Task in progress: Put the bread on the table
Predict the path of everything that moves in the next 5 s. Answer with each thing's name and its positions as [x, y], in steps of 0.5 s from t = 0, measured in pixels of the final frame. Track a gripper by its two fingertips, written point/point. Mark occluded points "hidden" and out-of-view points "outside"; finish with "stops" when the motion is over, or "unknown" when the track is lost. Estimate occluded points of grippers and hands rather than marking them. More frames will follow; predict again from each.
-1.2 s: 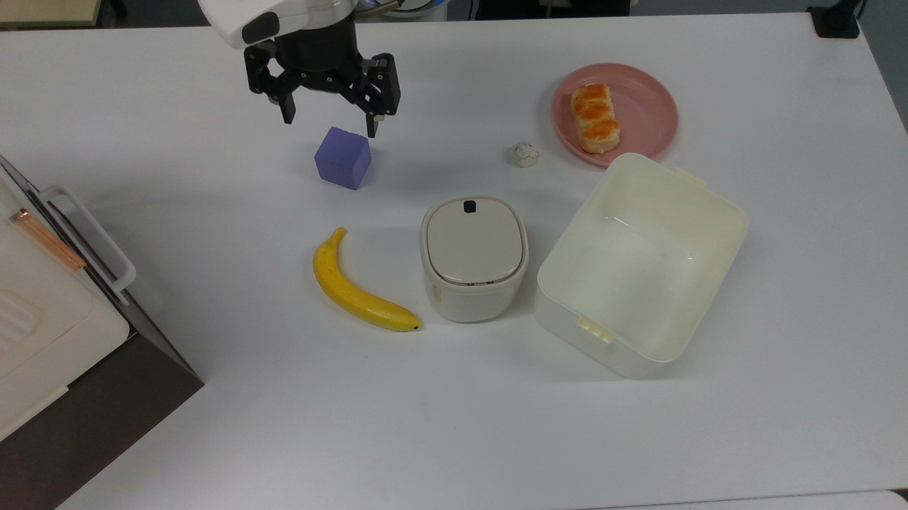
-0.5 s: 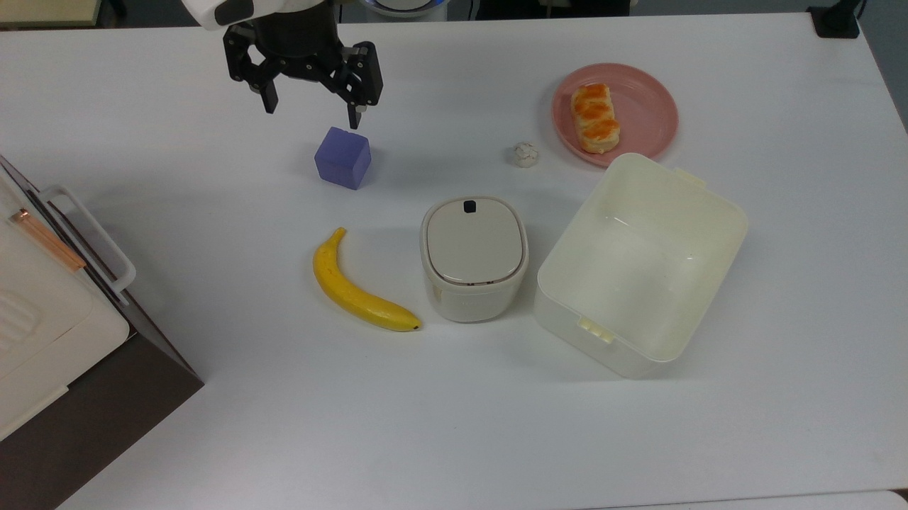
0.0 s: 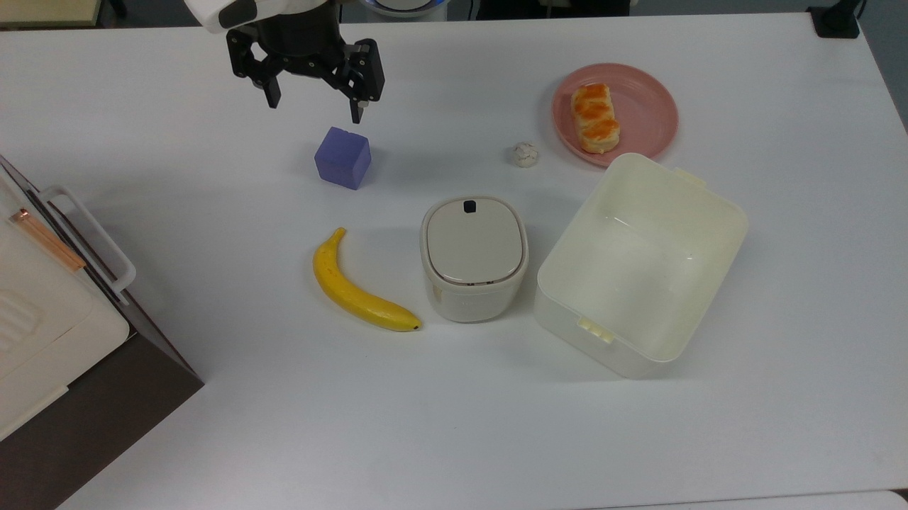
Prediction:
golden bread roll: [596, 118] [596, 118] [596, 118] [596, 118] [596, 118] [596, 118] [596, 118] [601, 118] [601, 113] [555, 110] [467, 140]
gripper: [279, 103]/[354, 116] [273, 92]/[349, 102] [287, 93]/[362, 99] [375, 103]/[447, 101] [467, 119]/[532, 112] [550, 100]/[611, 91] [576, 110]/[631, 102] [582, 129]/[628, 123] [589, 126]/[622, 121] [542, 113]/[579, 108] [440, 135]/[478, 130]

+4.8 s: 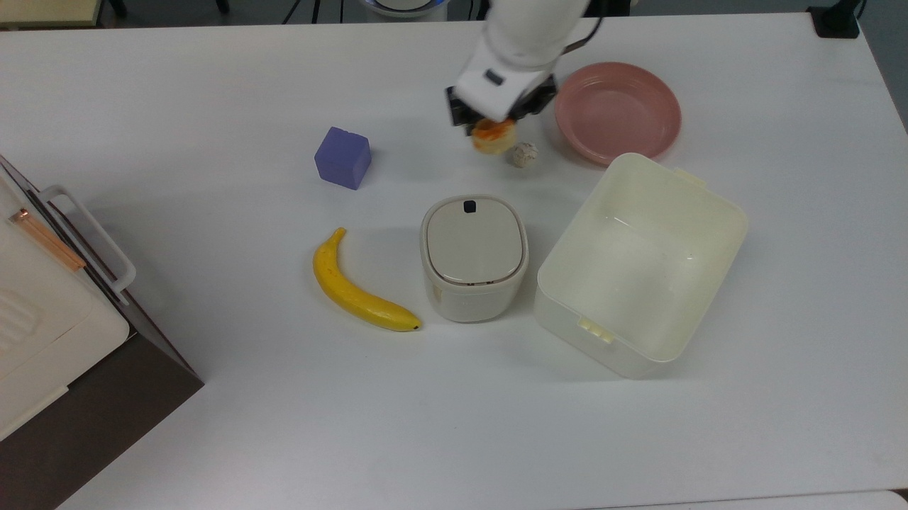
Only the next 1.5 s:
golden bread roll: [490, 122] [422, 177] stops
gripper: [468, 131]/[506, 125] [410, 145]/[465, 140] [363, 137]/[432, 138] [289, 80]/[365, 89]

